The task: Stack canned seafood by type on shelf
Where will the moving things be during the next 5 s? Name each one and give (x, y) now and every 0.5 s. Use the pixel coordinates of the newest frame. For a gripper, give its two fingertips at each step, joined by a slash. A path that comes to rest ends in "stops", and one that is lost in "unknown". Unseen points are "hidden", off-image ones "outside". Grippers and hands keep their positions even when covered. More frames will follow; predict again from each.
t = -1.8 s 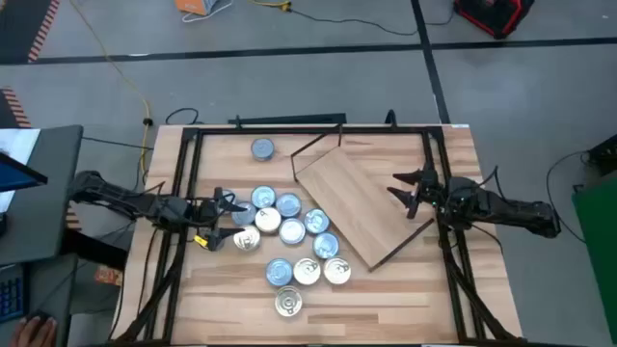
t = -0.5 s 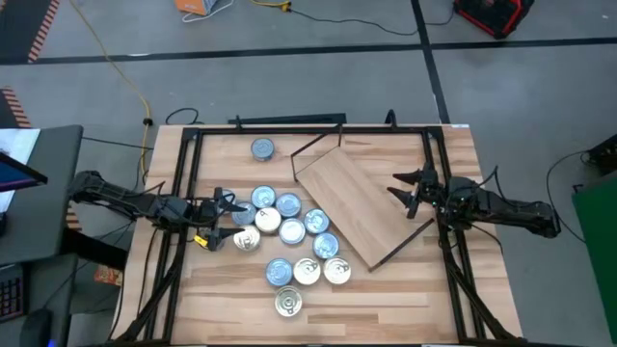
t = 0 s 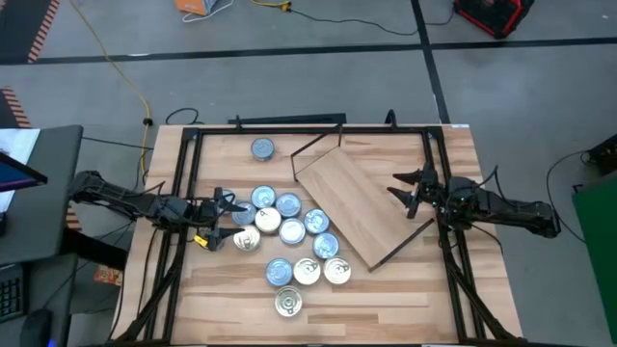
robot's left gripper: (247, 213)/(246, 230) (247, 213)/(246, 230) (247, 213)/(246, 230) (246, 204)/(247, 223) (246, 201)/(247, 218) (246, 205)/(247, 221) (243, 197)/(245, 213) (248, 203)/(249, 220) (248, 228)/(243, 247) (245, 240)/(238, 259) (244, 247)/(237, 266)
robot's right gripper: (387, 187)/(393, 174) (387, 187)/(393, 174) (387, 187)/(393, 174) (387, 187)/(393, 174) (388, 185)/(393, 174) (388, 185)/(392, 176) (379, 184)/(383, 172) (331, 195)/(335, 180) (297, 222)/(299, 204) (284, 251)/(285, 232) (276, 271)/(278, 252)

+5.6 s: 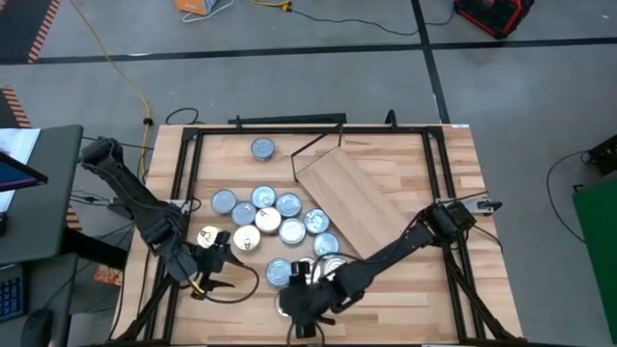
gold pull-tab can: (288, 302) (288, 302) (288, 302) (286, 299) (277, 288) (268, 276) (264, 272) stops
blue pull-tab can: (279, 272) (279, 272) (279, 272) (278, 270) (274, 259) (270, 249) stops
robot's right gripper: (284, 311)/(283, 292) (297, 321)/(295, 306) (297, 314)/(294, 303) (297, 317)/(290, 303) (284, 281)/(280, 268) (286, 275)/(284, 262) (304, 279)/(302, 269) (308, 280)/(306, 273) (308, 283)/(307, 280) (308, 286)/(307, 283) (311, 290)/(310, 287)

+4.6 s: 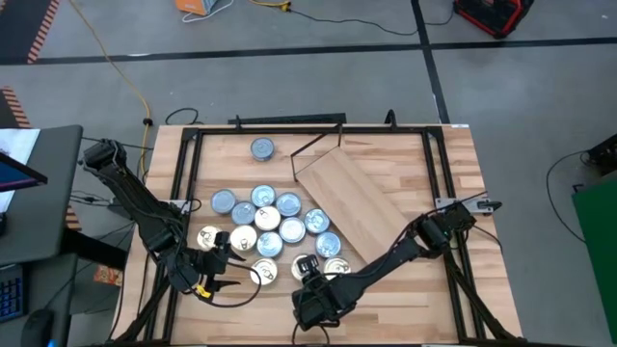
gold pull-tab can: (304, 268) (308, 274) (305, 263) (298, 246) (295, 237) (294, 235) (292, 233) (292, 232) (295, 235) stops
blue pull-tab can: (292, 230) (292, 230) (292, 229) (291, 222) (291, 213) (290, 211) stops
blue pull-tab can: (288, 205) (288, 205) (288, 204) (288, 198) (287, 190) (286, 188) stops
robot's right gripper: (309, 287)/(308, 284) (312, 289)/(311, 287) (311, 275)/(311, 275) (298, 252)/(298, 252) (301, 264)/(301, 264) (302, 253)/(300, 244) (301, 248)/(299, 241) (300, 247)/(300, 247) (303, 255)/(303, 255) (299, 255)/(298, 254) (295, 255)/(292, 241)

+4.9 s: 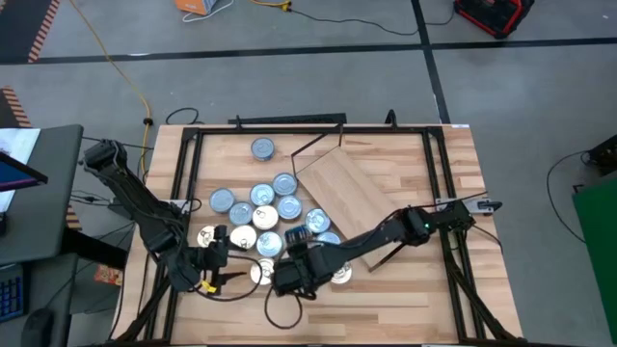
gold pull-tab can: (298, 237) (296, 223) (293, 210) hidden hidden hidden hidden hidden (308, 200) (321, 195) (327, 191)
robot's left gripper: (248, 252)/(247, 272) (259, 252)/(255, 272) (259, 228)/(255, 248) (259, 219)/(257, 238) (258, 207)/(259, 225) (256, 206)/(257, 225) (255, 208)/(255, 227) (255, 217)/(254, 235) stops
robot's right gripper: (295, 256)/(293, 247) (298, 251)/(295, 231) (297, 239)/(292, 220) (299, 243)/(293, 221) (297, 243)/(291, 223) (298, 243)/(294, 229) (299, 238)/(295, 226) (298, 218)/(297, 205) (311, 205)/(312, 193) (321, 195)/(324, 186) (325, 188)/(329, 181)

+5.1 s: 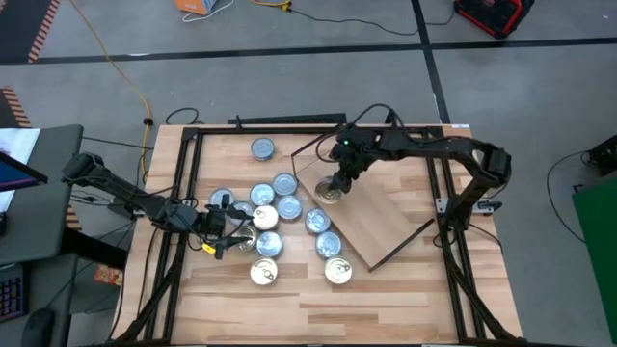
gold pull-tab can: (329, 191) (332, 183) (337, 176) stops
robot's left gripper: (254, 219)/(253, 237) (254, 219)/(253, 237) (254, 219)/(253, 237) (254, 219)/(253, 237) (254, 219)/(253, 237) (254, 219)/(253, 237) (254, 223)/(252, 241) (254, 217)/(254, 235) (256, 215)/(255, 234) (245, 245)/(243, 264) (238, 266)/(234, 285)
robot's right gripper: (327, 188)/(332, 181) (330, 180)/(335, 175) (334, 173)/(342, 169) (341, 173)/(348, 170) (343, 174)/(353, 170) (342, 175)/(352, 171) (351, 184)/(362, 176) (313, 213)/(321, 197) (287, 233)/(294, 215) (285, 252)/(291, 232) (285, 254)/(290, 234)

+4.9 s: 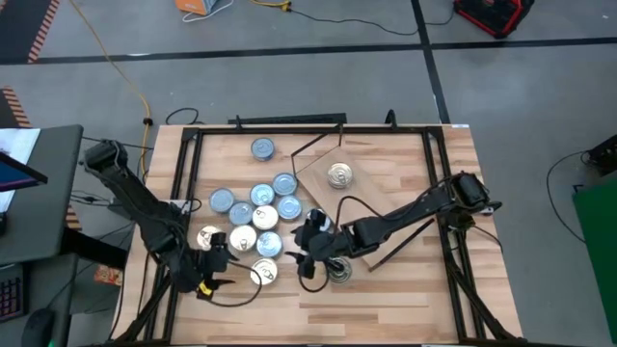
gold pull-tab can: (264, 272) (264, 272) (264, 272) (264, 272) (264, 272) (264, 272) (273, 269) (285, 261) (299, 247) (298, 242) (298, 238)
robot's left gripper: (239, 262)/(235, 282) (233, 272)/(229, 292) (235, 268)/(232, 287) (246, 266)/(243, 286) (248, 270)/(244, 290) (250, 265)/(247, 285) stops
robot's right gripper: (286, 253)/(291, 233) (283, 270)/(287, 250) (305, 262)/(310, 242) (286, 282)/(290, 262) (273, 279)/(275, 260) (269, 276)/(272, 257) (276, 274)/(279, 256) (294, 246)/(299, 229) (300, 267)/(300, 249) (301, 258)/(300, 247) (301, 255)/(301, 255)

